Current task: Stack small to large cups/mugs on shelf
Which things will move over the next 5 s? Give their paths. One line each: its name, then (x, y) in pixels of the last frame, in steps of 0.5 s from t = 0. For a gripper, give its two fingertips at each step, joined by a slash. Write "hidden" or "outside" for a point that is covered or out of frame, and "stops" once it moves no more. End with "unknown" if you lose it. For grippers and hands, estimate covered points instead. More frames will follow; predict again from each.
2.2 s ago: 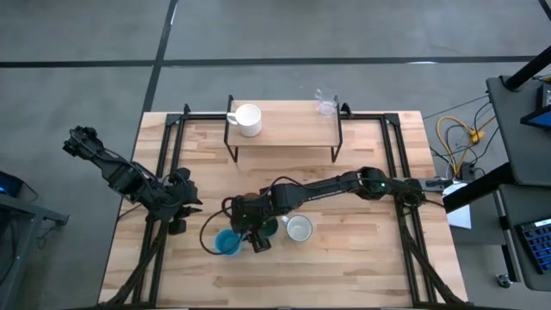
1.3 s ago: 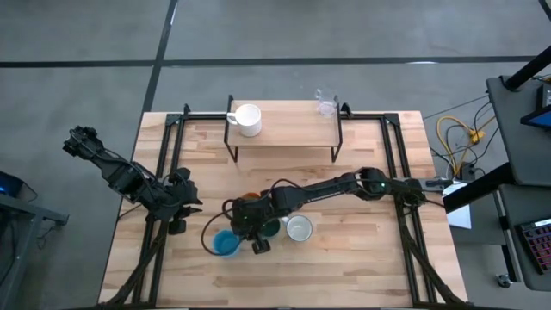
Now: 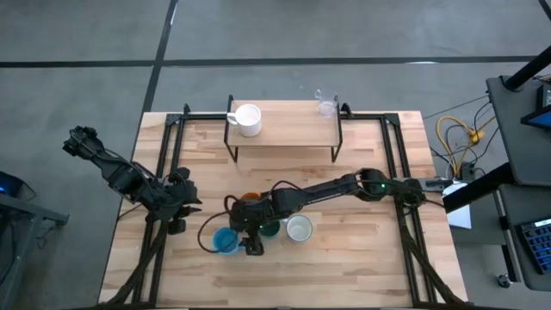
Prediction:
blue mug: (226, 241) (225, 241) (225, 242) (225, 242) (225, 243) (230, 226) (243, 183) (256, 140) (267, 109) (274, 96) (270, 103)
green cup: (269, 227) (269, 227) hidden hidden hidden hidden hidden hidden (271, 255) (275, 257) (276, 258)
robot's right gripper: (239, 245)/(238, 233) (236, 246)/(239, 233) (238, 249)/(241, 236) (238, 251)/(242, 239) (238, 247)/(239, 242) (234, 242)/(235, 241) (232, 217)/(233, 215) (245, 162)/(246, 161) (279, 115)/(281, 115) (283, 106)/(284, 106) (279, 114)/(280, 113)

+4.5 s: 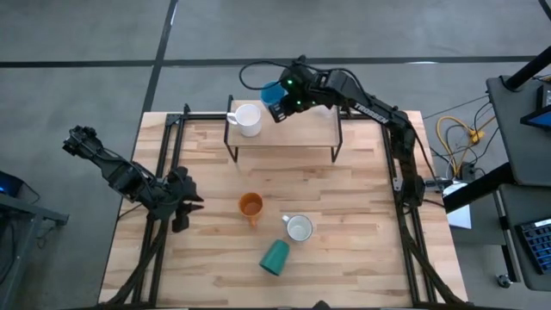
blue mug: (274, 96) (270, 103) (269, 107) stops
green cup: (275, 257) (276, 258) (276, 258) (274, 257) (272, 256) (269, 254) (266, 252) stops
robot's left gripper: (203, 201)/(203, 206) (204, 199)/(204, 203) (204, 198)/(204, 203) (203, 198)/(204, 203) (203, 198)/(203, 202) (217, 206)/(219, 210) (242, 216)/(245, 219) (259, 230)/(266, 234) (252, 230)/(262, 231) (252, 229)/(261, 229) (248, 226)/(257, 226)
robot's right gripper: (283, 106)/(284, 106) (279, 114)/(280, 113) (278, 115)/(279, 114) (275, 116)/(283, 113) (280, 107)/(288, 104) (289, 114)/(298, 110) (331, 106)/(341, 103) (358, 114)/(370, 102) (370, 111)/(383, 96) stops

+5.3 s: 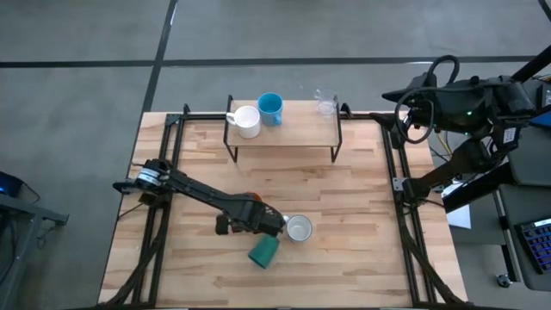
orange mug: (251, 207) (251, 205) (261, 189) hidden (268, 133) (267, 131) stops
robot's left gripper: (244, 225)/(254, 223) (252, 220)/(253, 220) (259, 206)/(260, 206) (259, 171)/(260, 172) (257, 153)/(259, 154) (254, 142)/(255, 143) (252, 139)/(253, 140) stops

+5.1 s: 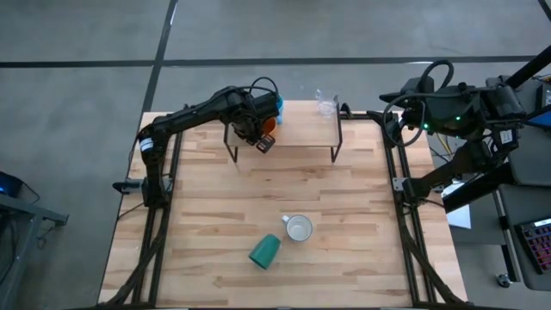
robot's left gripper: (251, 137)/(252, 138) (249, 136)/(251, 137) (248, 134)/(250, 135) (252, 136)/(254, 137) (252, 135)/(257, 139) (250, 132)/(255, 135) (250, 130)/(255, 134) (247, 128)/(252, 132) (242, 133)/(247, 136) (229, 164)/(230, 169) (216, 179)/(215, 187)
robot's right gripper: (367, 112)/(379, 98) (367, 112)/(379, 98) (367, 112)/(379, 98) (367, 112)/(378, 98) (367, 112)/(378, 98) (367, 112)/(378, 98) (367, 112)/(378, 98) (366, 113)/(377, 99) (361, 109)/(373, 95) (308, 163)/(310, 150) (277, 198)/(286, 188)

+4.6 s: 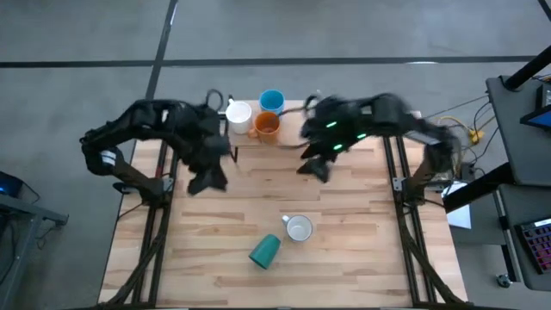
green cup: (265, 251) (265, 251) (265, 251) (265, 251) (265, 251) (265, 251) (265, 251) (265, 251) (265, 251) (272, 243) (276, 236)
robot's left gripper: (227, 181)/(226, 187) (214, 178)/(213, 185) (208, 182)/(207, 189) (208, 183)/(207, 191) (208, 183)/(207, 190) (225, 198)/(222, 205) (235, 217)/(235, 224) (247, 259)/(247, 264) (251, 267)/(251, 269) (262, 246)/(263, 248) (279, 232)/(280, 234)
robot's right gripper: (299, 171)/(302, 158) (280, 204)/(289, 194) (282, 216)/(290, 205) (281, 217)/(290, 205) (282, 217)/(291, 206) (281, 210)/(291, 198) (298, 163)/(311, 156) (306, 184)/(319, 173) (308, 199)/(319, 187) (309, 207)/(320, 195) (310, 206)/(320, 194)

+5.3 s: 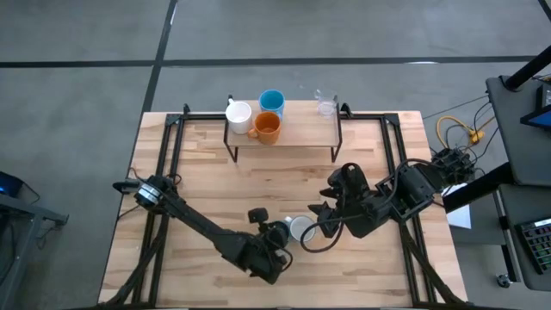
robot's left gripper: (284, 226)/(285, 228) (286, 217)/(286, 220) (250, 191)/(250, 194) (221, 208)/(221, 211) (208, 204)/(209, 207) (207, 202)/(207, 204) (207, 201)/(207, 203) (205, 197)/(206, 200) stops
robot's right gripper: (310, 205)/(321, 192) (311, 204)/(322, 191) (312, 244)/(313, 225) (294, 241)/(289, 226) (277, 249)/(273, 234) (276, 246)/(274, 233) (279, 224)/(279, 224) (293, 212)/(293, 212) (306, 206)/(306, 206) (313, 196)/(313, 196) (308, 201)/(308, 199)

